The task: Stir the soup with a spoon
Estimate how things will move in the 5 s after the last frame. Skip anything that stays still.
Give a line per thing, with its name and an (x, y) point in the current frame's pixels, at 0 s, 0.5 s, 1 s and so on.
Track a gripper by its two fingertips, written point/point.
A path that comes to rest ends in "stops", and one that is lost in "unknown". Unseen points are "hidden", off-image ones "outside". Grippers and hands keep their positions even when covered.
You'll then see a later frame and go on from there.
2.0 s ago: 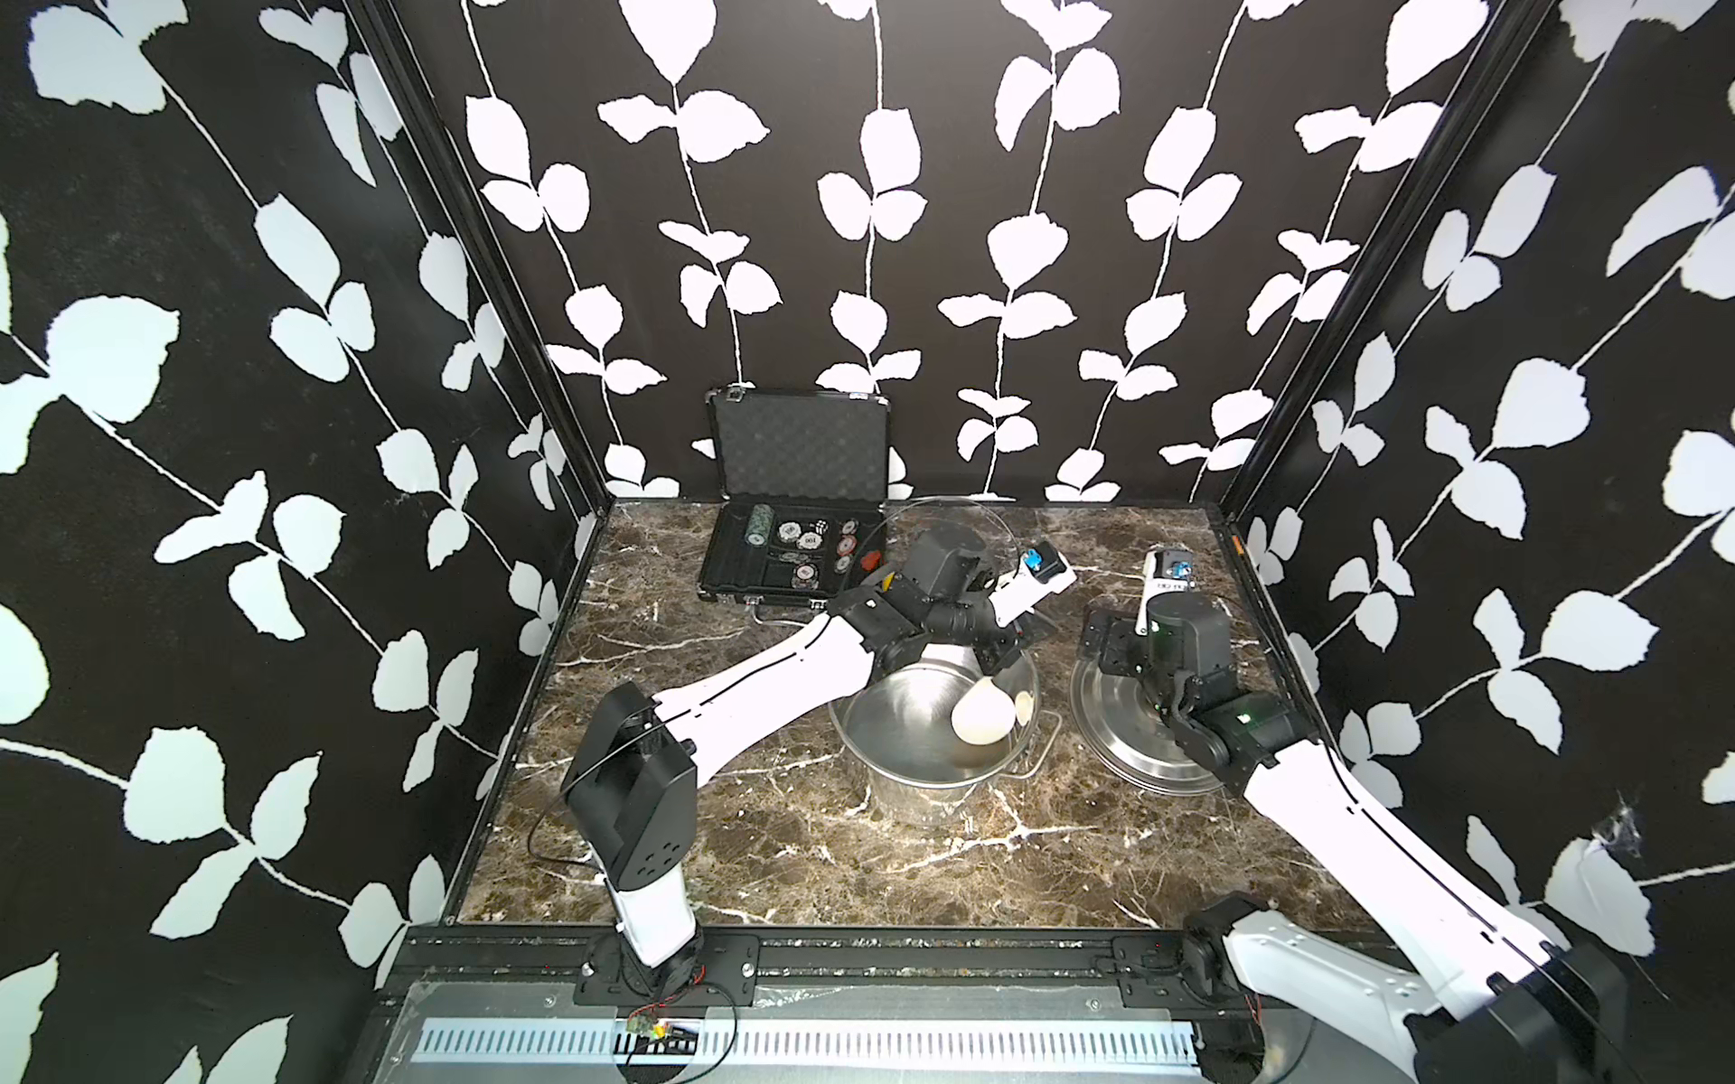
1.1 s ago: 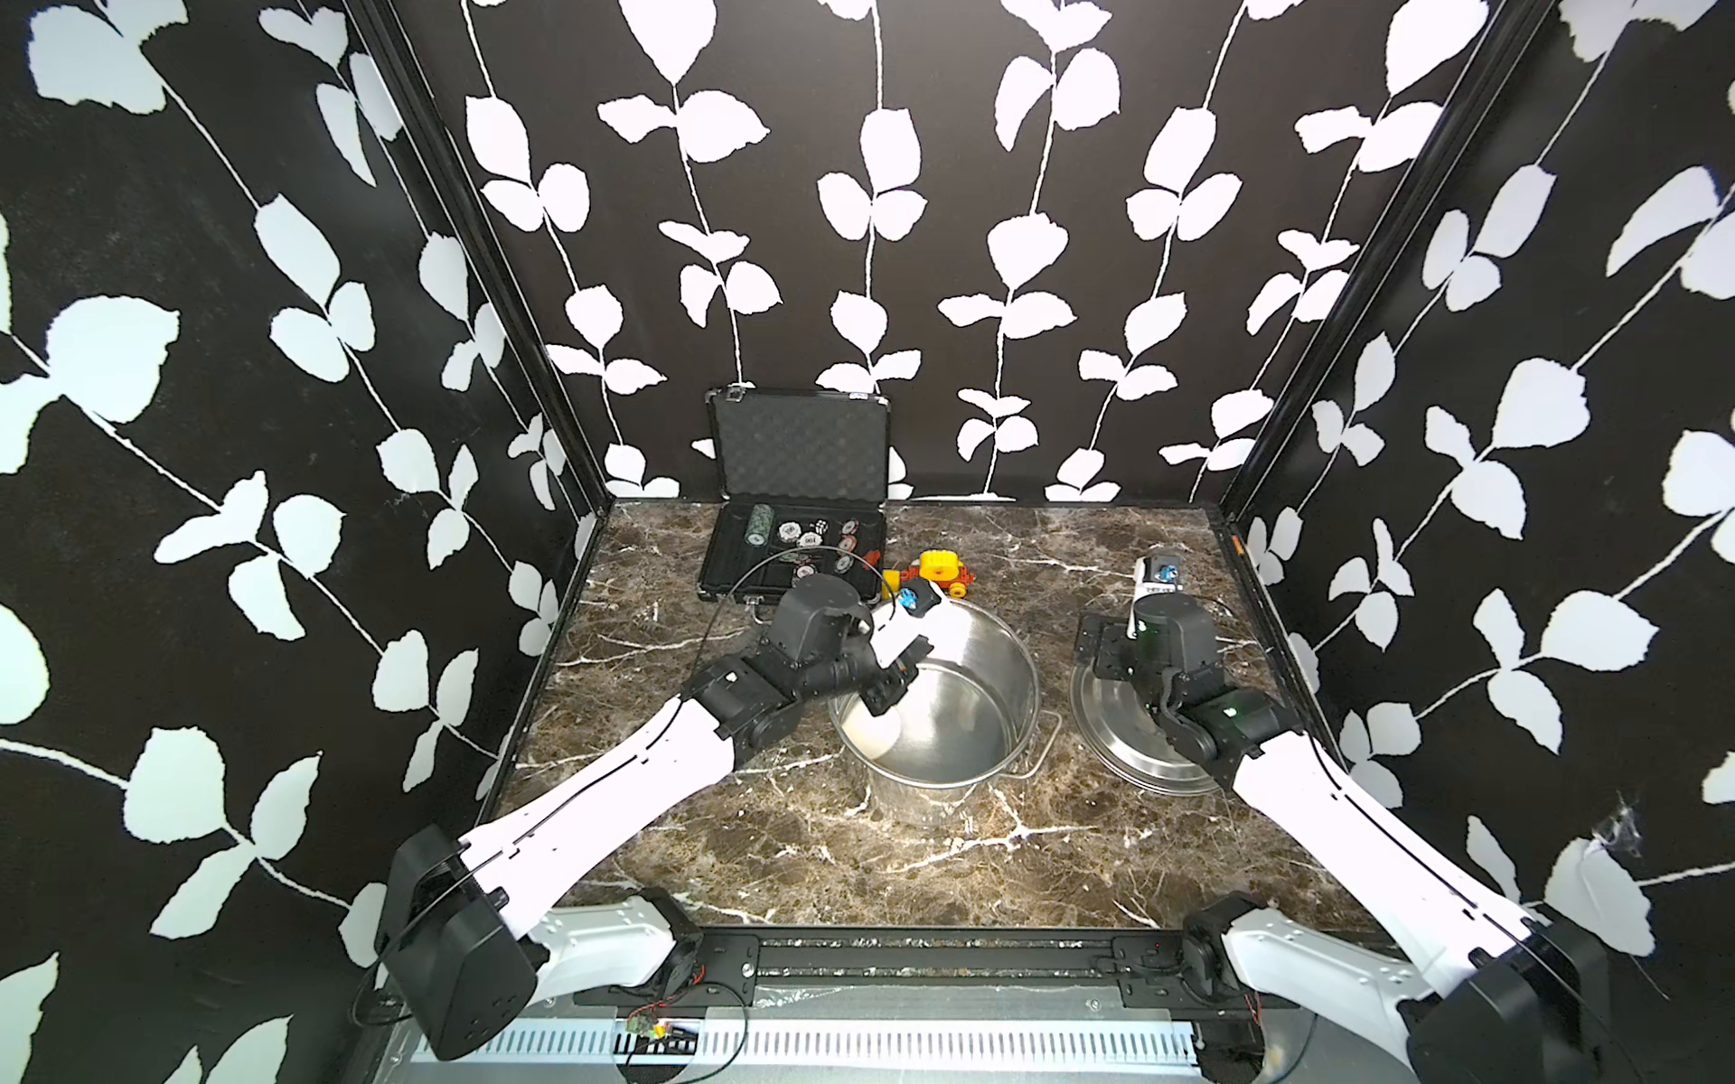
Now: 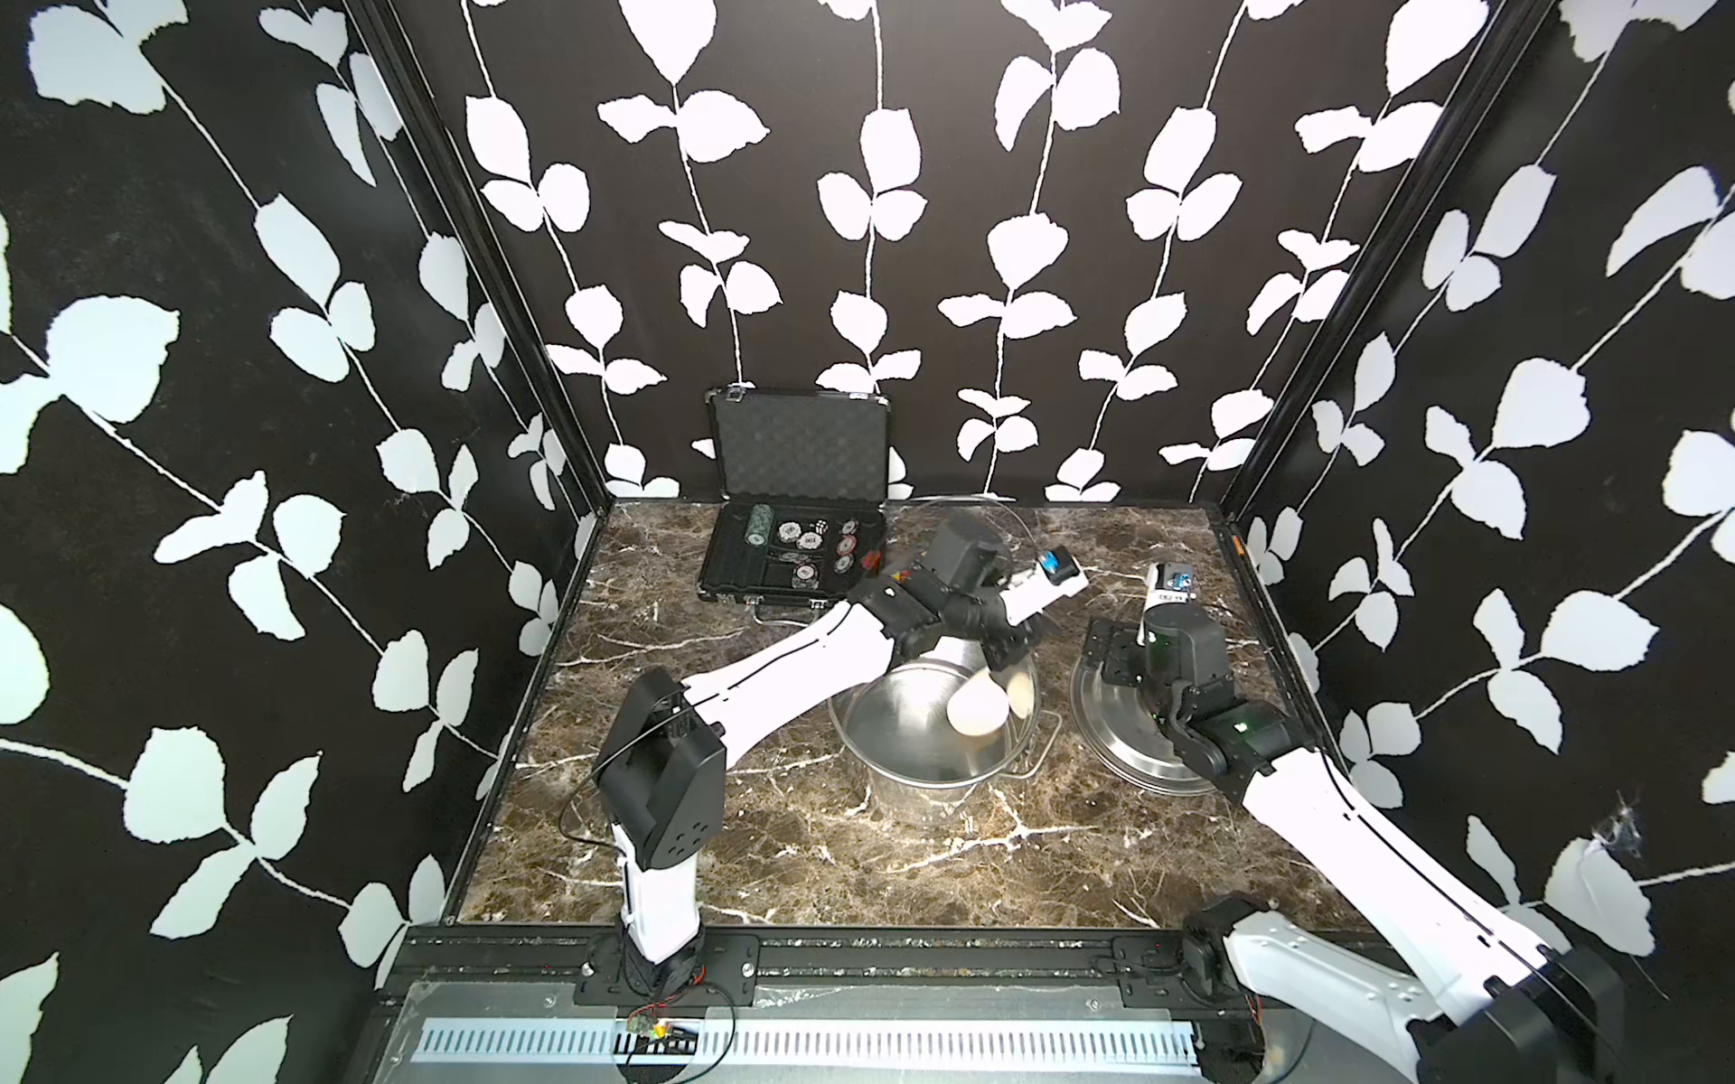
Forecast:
cream ladle: (992, 667) (962, 729) (892, 718) (875, 667) (921, 637) (980, 663) (963, 718) (911, 716) (913, 664) (940, 638) (981, 685)
robot's left gripper: (1053, 624)/(1055, 627) (1030, 698)/(1030, 703) (953, 679)/(955, 682) (906, 601)/(909, 604) (951, 554)/(954, 556) (1045, 610)/(1048, 613) (1033, 684)/(1035, 688) (943, 659)/(946, 662) (923, 599)/(926, 601) (981, 569)/(984, 571) (1056, 633)/(1058, 637)

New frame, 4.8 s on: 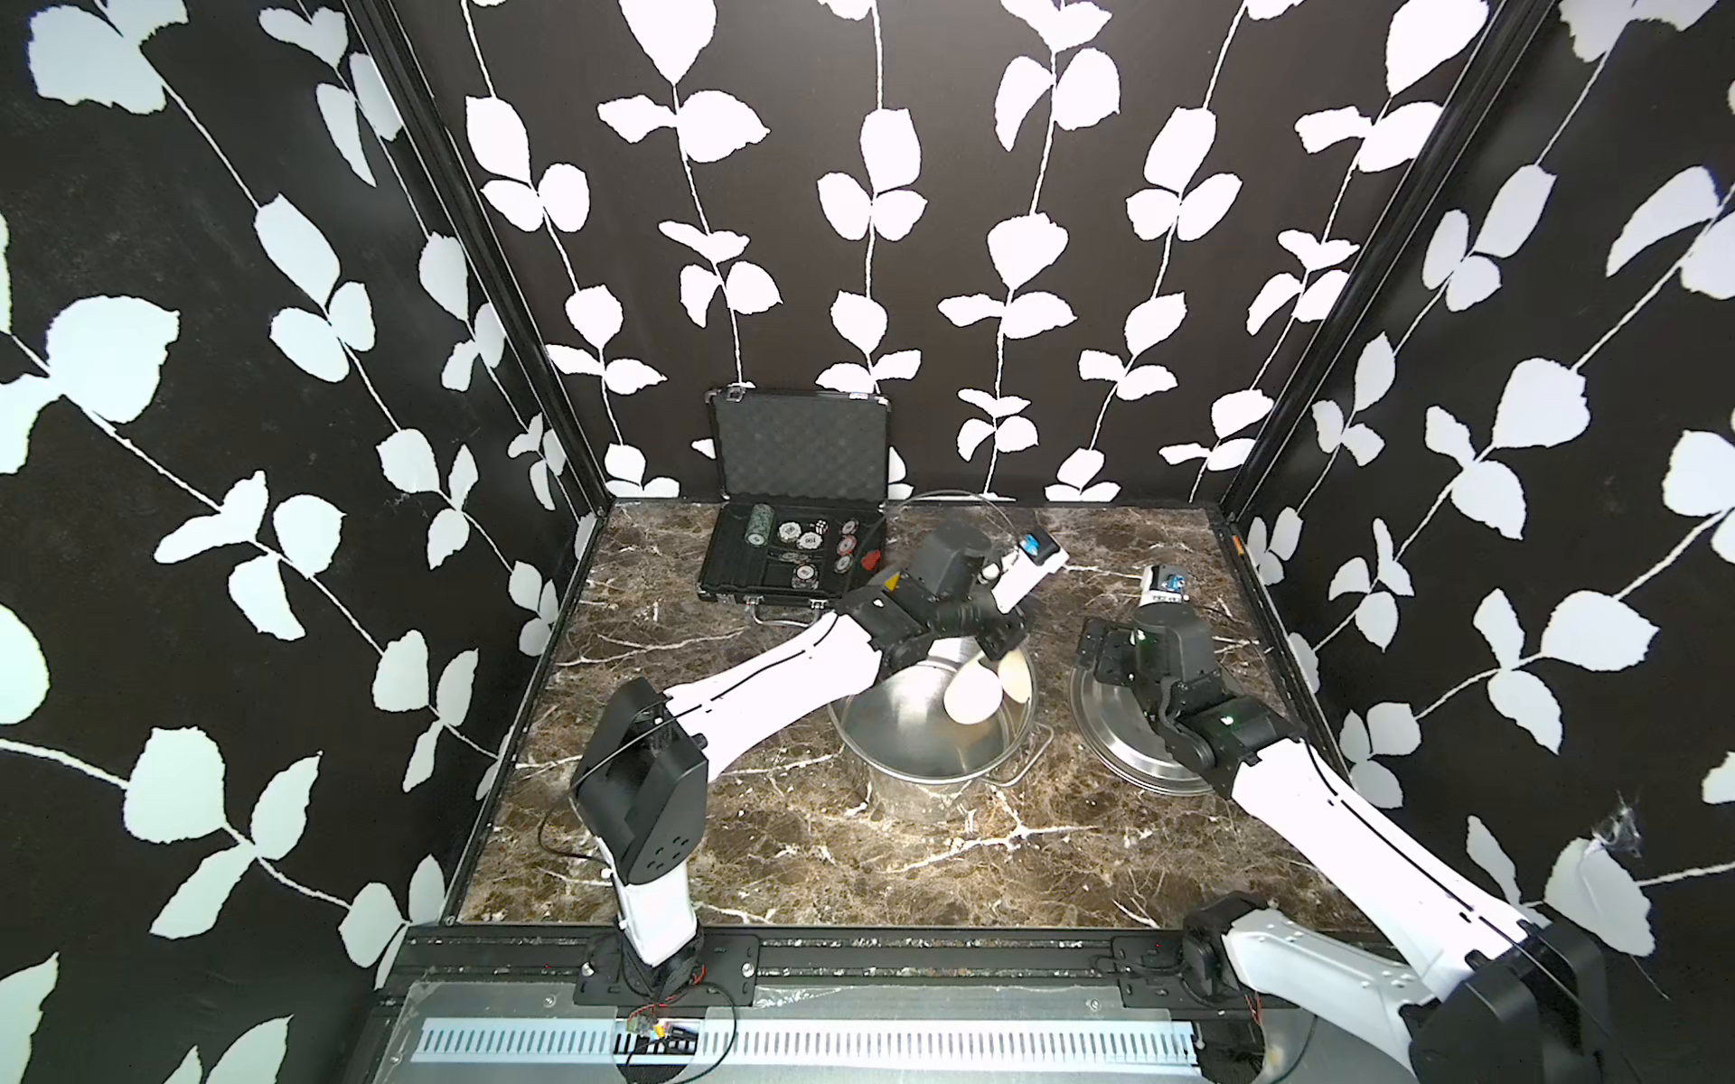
cream ladle: (987, 656) (973, 729) (905, 724) (918, 672) (951, 634) (967, 698) (932, 736) (884, 695) (914, 649) (969, 667) (957, 723)
robot's left gripper: (1039, 601)/(1041, 604) (1040, 693)/(1042, 697) (956, 673)/(958, 677) (907, 600)/(910, 602) (995, 579)/(997, 581) (1052, 658)/(1054, 662) (990, 698)/(992, 702) (914, 634)/(917, 636) (942, 573)/(945, 575) (1036, 604)/(1038, 607) (1031, 702)/(1032, 706)

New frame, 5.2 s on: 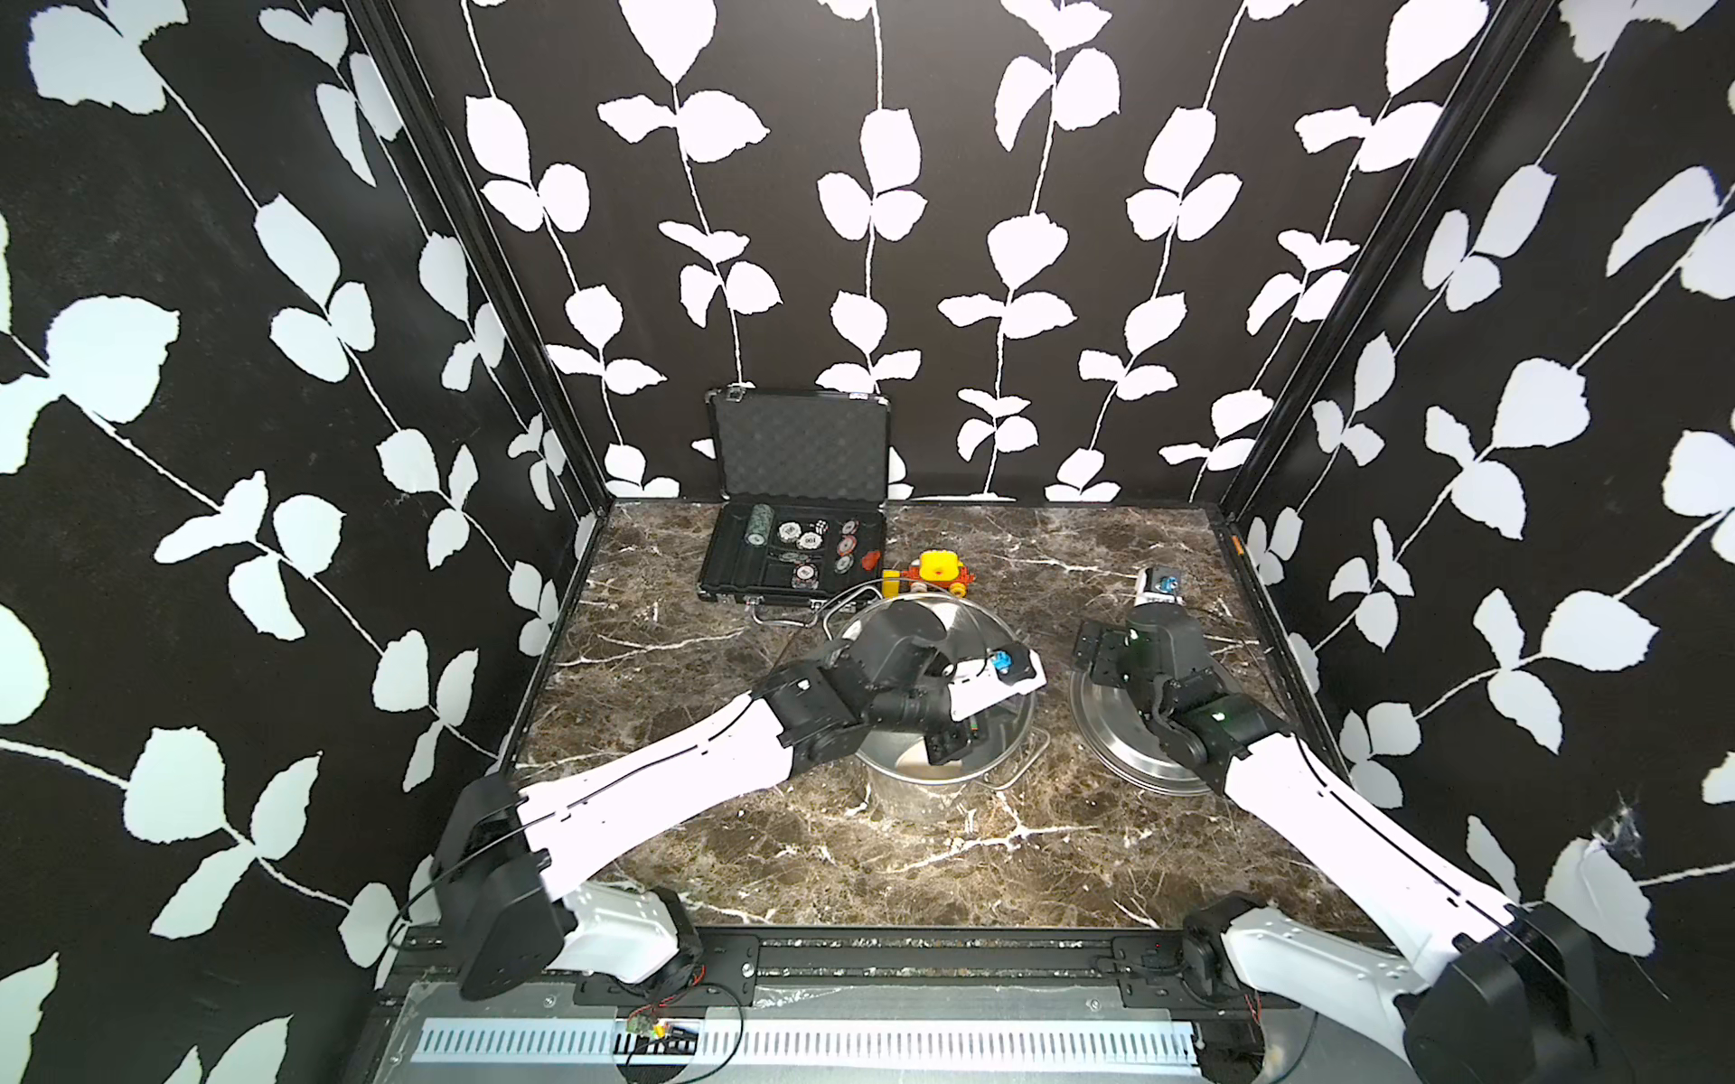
cream ladle: (941, 743) (906, 696) (881, 647) (967, 650) (971, 714) (921, 738) (873, 686) (927, 640) (976, 693) (918, 734) (873, 686)
robot's left gripper: (1012, 710)/(1014, 714) (926, 653)/(928, 656) (916, 585)/(919, 588) (1017, 601)/(1019, 604) (1046, 689)/(1047, 693) (978, 713)/(979, 717) (922, 637)/(924, 640) (975, 589)/(977, 592) (1037, 655)/(1038, 658) (982, 697)/(983, 700) (909, 634)/(911, 636)

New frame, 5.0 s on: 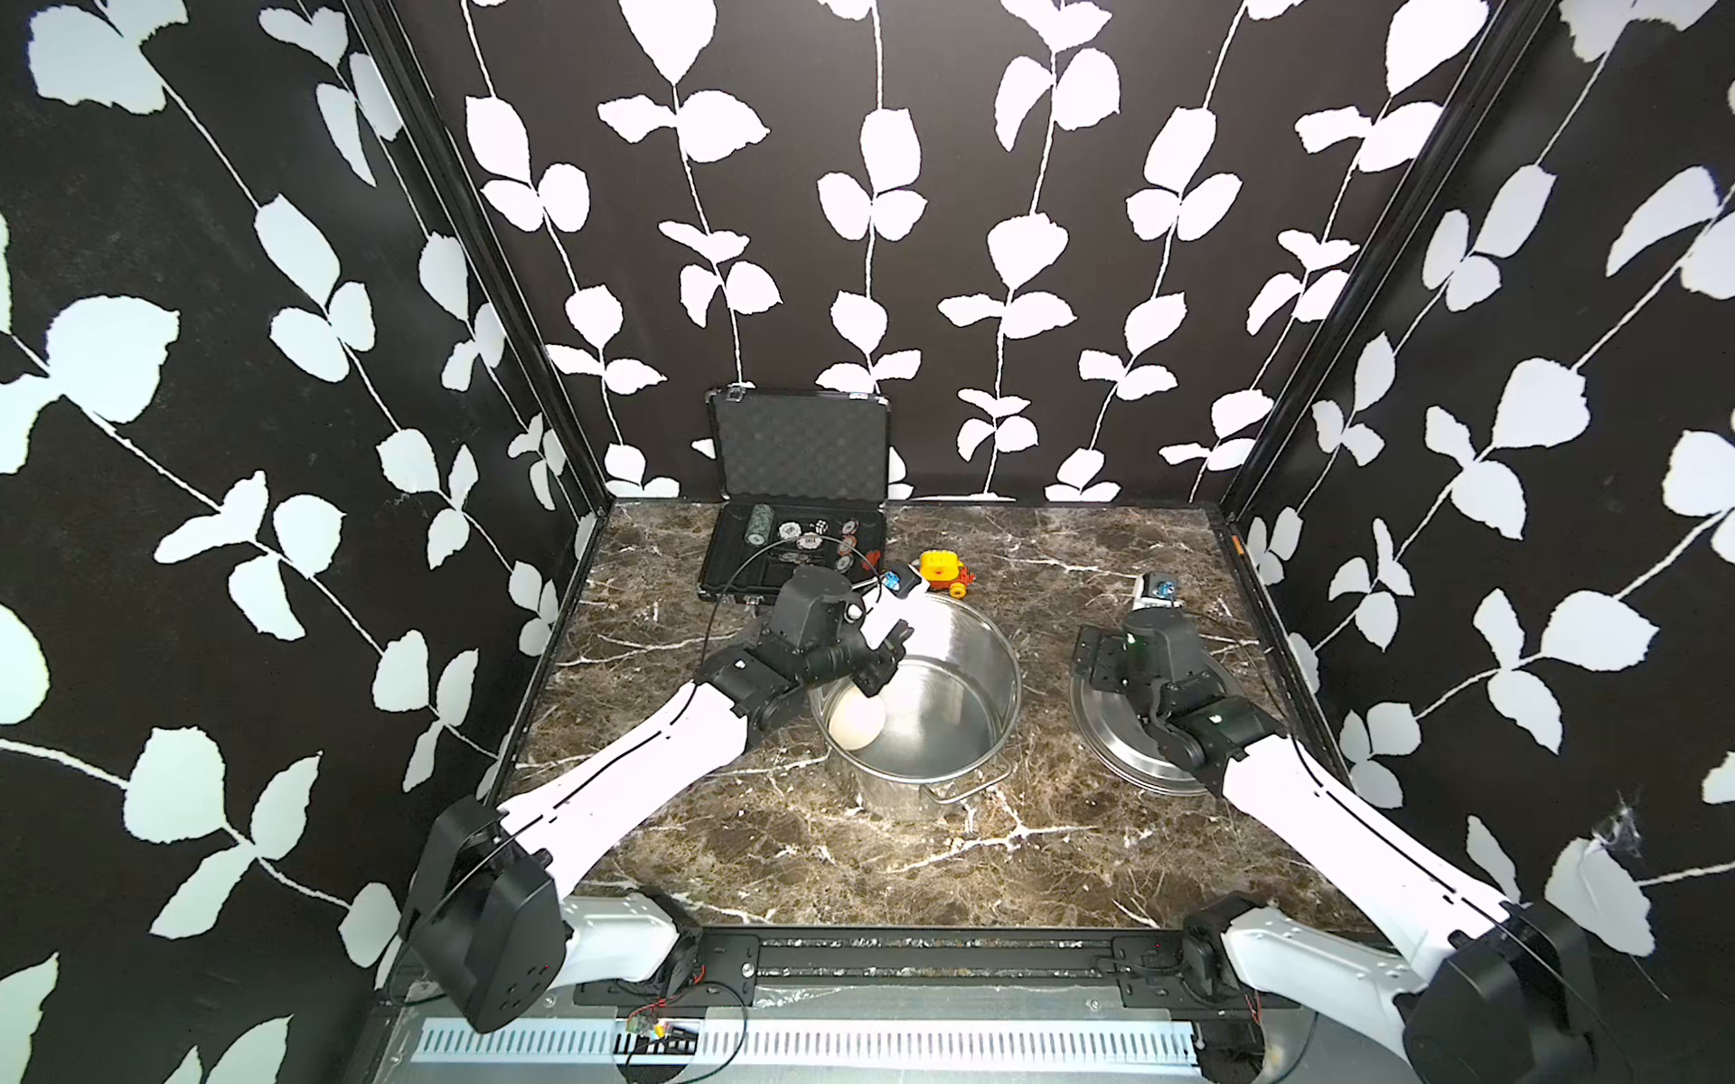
cream ladle: (870, 683) (912, 639) (971, 670) (934, 724) (905, 710) (930, 669) (958, 654) (960, 706) (897, 732) (873, 705) (894, 701)
robot's left gripper: (908, 629)/(910, 632) (950, 578)/(953, 580) (1026, 626)/(1028, 629) (994, 683)/(996, 687) (912, 646)/(915, 649) (924, 579)/(926, 581) (1012, 597)/(1014, 599) (1023, 679)/(1024, 682) (953, 695)/(954, 698) (933, 658)/(934, 662) (957, 703)/(957, 707)
robot's right gripper: (1085, 629)/(1154, 642) (1090, 625)/(1159, 639) (1093, 625)/(1163, 640) (1087, 629)/(1157, 642) (1080, 629)/(1149, 641) (1082, 628)/(1150, 640) (1085, 628)/(1153, 641) (1085, 631)/(1154, 644) (1079, 633)/(1146, 645) (1079, 610)/(1148, 622) (1008, 589)/(1044, 600)

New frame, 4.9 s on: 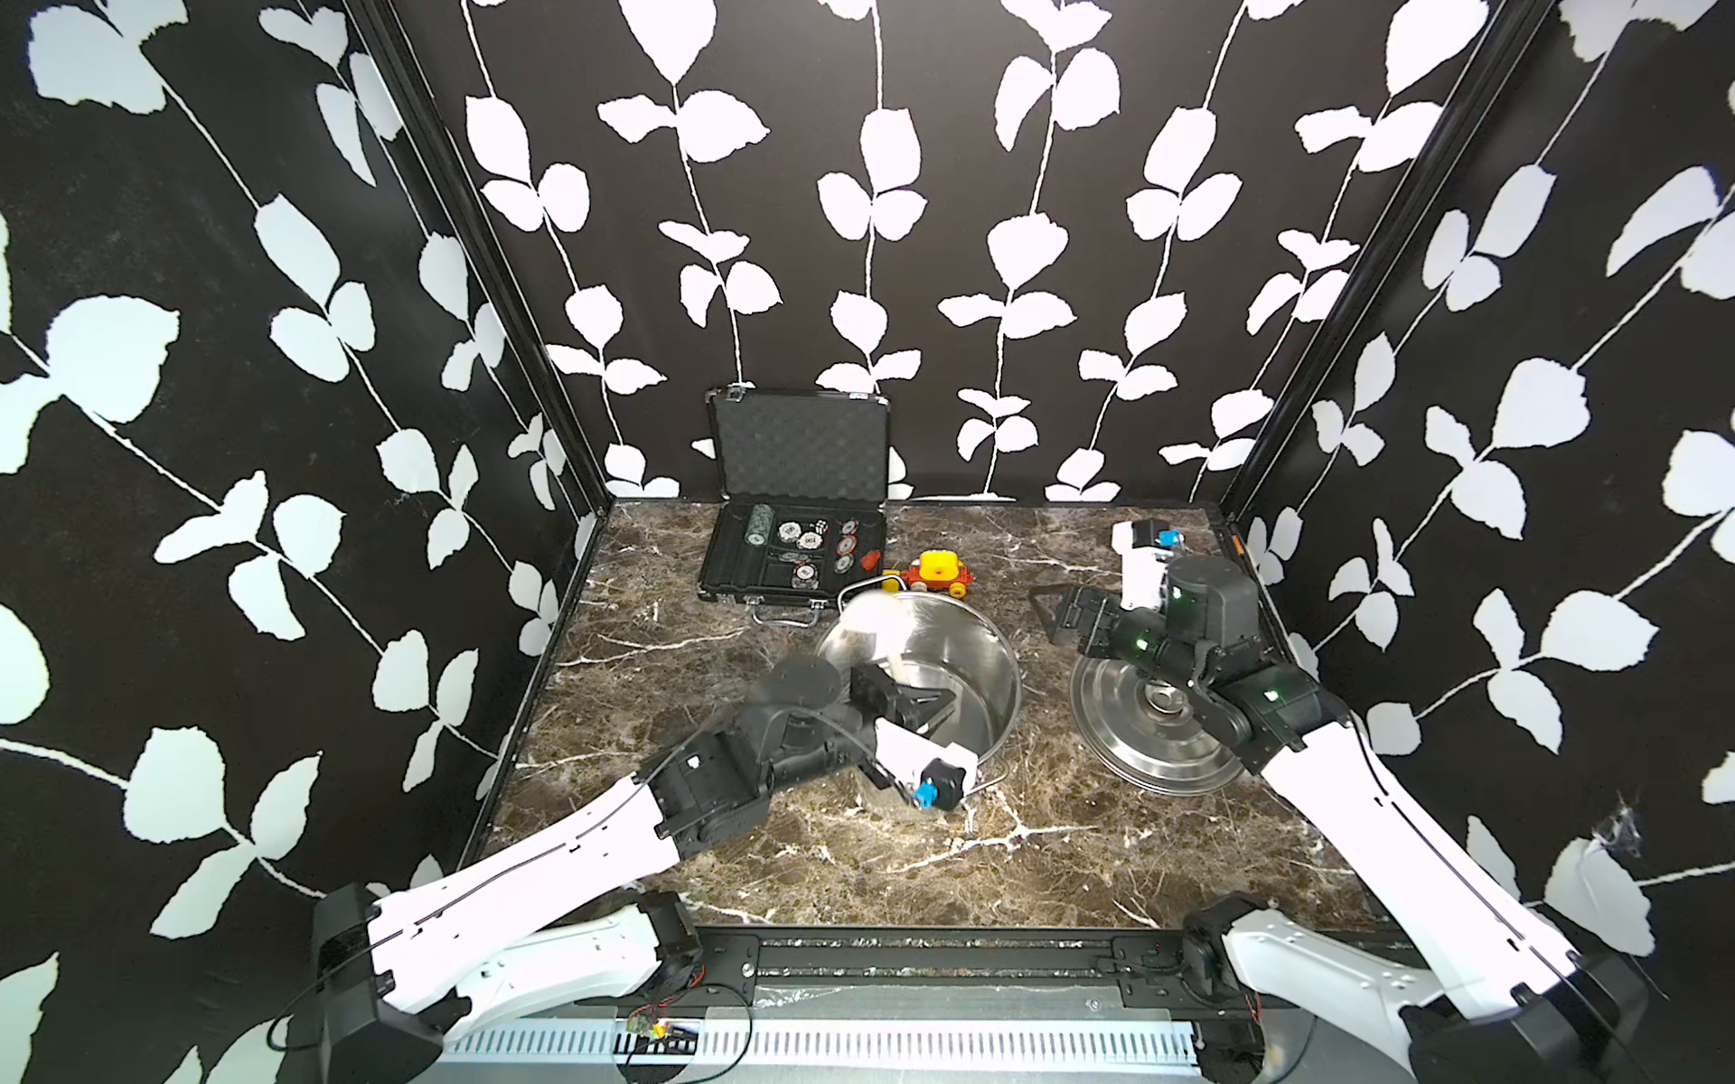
cream ladle: (889, 713) (912, 657) (972, 626) (1056, 612) (1083, 645) (1048, 705) stops
robot's left gripper: (951, 696)/(951, 700) (971, 725)/(970, 727) (971, 717)/(970, 719) (962, 643)/(973, 709) (649, 534)/(732, 530) (614, 640)/(687, 622) (627, 655)/(696, 643) (647, 638)/(713, 635) (660, 646)/(725, 645) stops
robot's right gripper: (1032, 593)/(1082, 602) (907, 625)/(924, 639) (906, 623)/(906, 624) (978, 584)/(978, 585) (1071, 653)/(1072, 655) (1027, 696)/(1028, 696) (1041, 699)/(1057, 707) (1124, 635)/(1191, 639) (1113, 674)/(1177, 674) (1112, 654)/(1174, 654) (1113, 653)/(1175, 653)

